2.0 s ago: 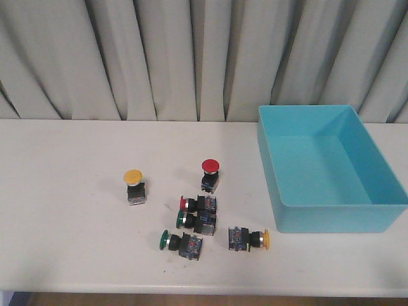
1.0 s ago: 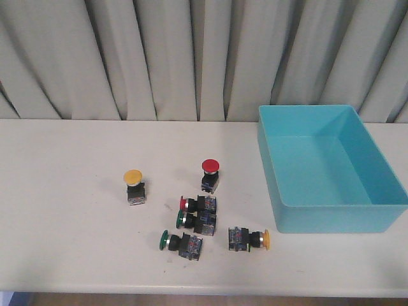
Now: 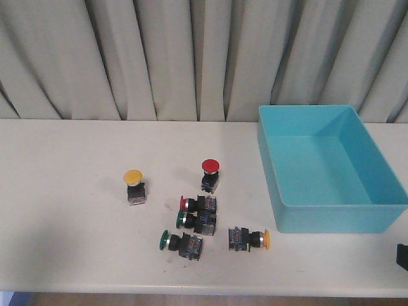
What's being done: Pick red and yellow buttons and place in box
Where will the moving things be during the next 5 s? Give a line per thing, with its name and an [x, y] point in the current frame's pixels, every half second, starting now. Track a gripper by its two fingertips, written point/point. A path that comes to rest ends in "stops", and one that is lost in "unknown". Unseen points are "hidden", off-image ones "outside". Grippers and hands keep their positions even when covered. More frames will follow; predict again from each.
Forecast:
red push button: [210, 176] [210, 176] [210, 176] [210, 176] [210, 176] [210, 176] [210, 176] [208, 177] [198, 151] [173, 192] [196, 217]
robot's left gripper: outside outside outside/[36, 216] [114, 168]/[139, 187] [187, 155]/[208, 171] [205, 158]/[225, 170] [207, 165]/[221, 173] [206, 164]/[218, 171] [192, 118]/[207, 126] [148, 172]/[164, 183] [202, 201]/[213, 218]
robot's right gripper: outside [403, 231]/outside [398, 232]/outside [399, 237]/outside [399, 240]/outside [399, 240]/outside [399, 242]/outside [399, 242]/outside [399, 242]/outside [399, 242]/outside [372, 250]/outside

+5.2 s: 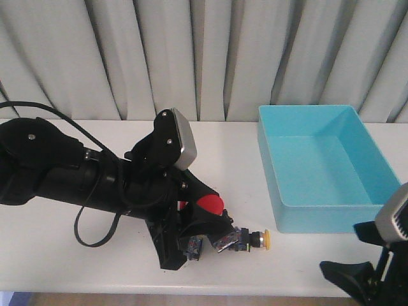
red push button: [217, 222] [227, 226] [232, 227] [232, 228] [233, 228] [280, 200] [325, 169] [335, 169] [324, 190] [317, 192] [317, 193]
robot's left gripper: [215, 203]/[222, 224] [231, 208]/[231, 235] [236, 210]/[235, 238] [236, 211]/[235, 239] [236, 210]/[235, 241] [223, 186]/[226, 230] [198, 190]/[205, 227] stops
robot's right gripper: [333, 267]/[357, 239] [286, 251]/[290, 213] [237, 251]/[238, 212] [227, 259]/[225, 225] [227, 255]/[227, 233] [253, 242]/[254, 222] [345, 179]/[360, 174] [319, 185]/[332, 184] [314, 206]/[327, 205] [315, 186]/[333, 184] [324, 158]/[346, 153]

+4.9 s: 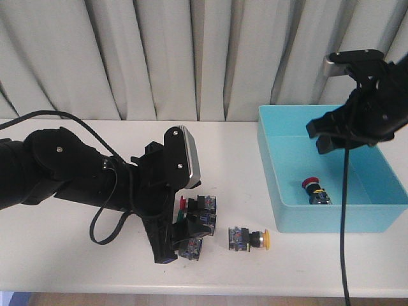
yellow push button: hidden hidden hidden [135, 187] [134, 185] [133, 183] [133, 180] [155, 160] [210, 175] [217, 175] [217, 175]
robot's left gripper: [198, 191]/[205, 228] [198, 193]/[205, 229] [144, 185]/[162, 209] [114, 159]/[140, 171] [126, 178]/[150, 183] [133, 182]/[147, 184] [130, 174]/[144, 179] [145, 137]/[156, 147] [213, 165]/[214, 180] [221, 163]/[220, 179] [221, 163]/[220, 179]
robot's right gripper: [321, 148]/[343, 144] [373, 222]/[401, 214] [396, 251]/outside [394, 252]/outside [394, 259]/outside [394, 259]/outside [394, 259]/outside [394, 259]/outside [381, 281]/outside [284, 227]/[299, 199] [236, 194]/[240, 167]

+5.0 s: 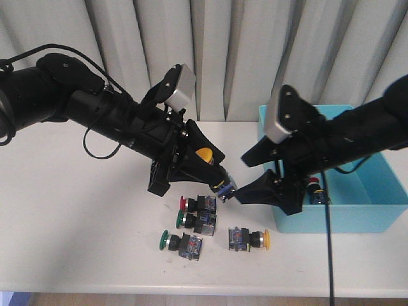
yellow push button: [217, 175] [233, 170] [250, 165] [267, 161] [310, 164] [335, 166] hidden [344, 190] stops
robot's left gripper: [221, 163]/[220, 179] [221, 163]/[220, 179] [221, 161]/[220, 181] [206, 161]/[205, 192] [179, 154]/[184, 178] [179, 154]/[184, 178] [179, 154]/[184, 178] [179, 154]/[184, 178] [179, 155]/[183, 179] [180, 165]/[182, 175] [180, 175]/[180, 175]
robot's right gripper: [237, 194]/[241, 167] [217, 199]/[218, 178] [217, 199]/[218, 180] [275, 184]/[278, 167] [338, 162]/[355, 159] [321, 196]/[337, 195] [319, 191]/[339, 190] [351, 141]/[375, 140] [396, 202]/outside outside outside

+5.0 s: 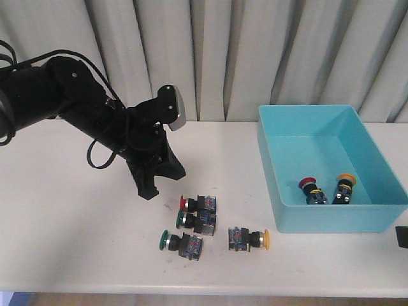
robot's left gripper: [180, 175]/[180, 175] [180, 175]/[180, 175] [142, 133]/[142, 133] [41, 70]/[41, 70] outside outside outside stops

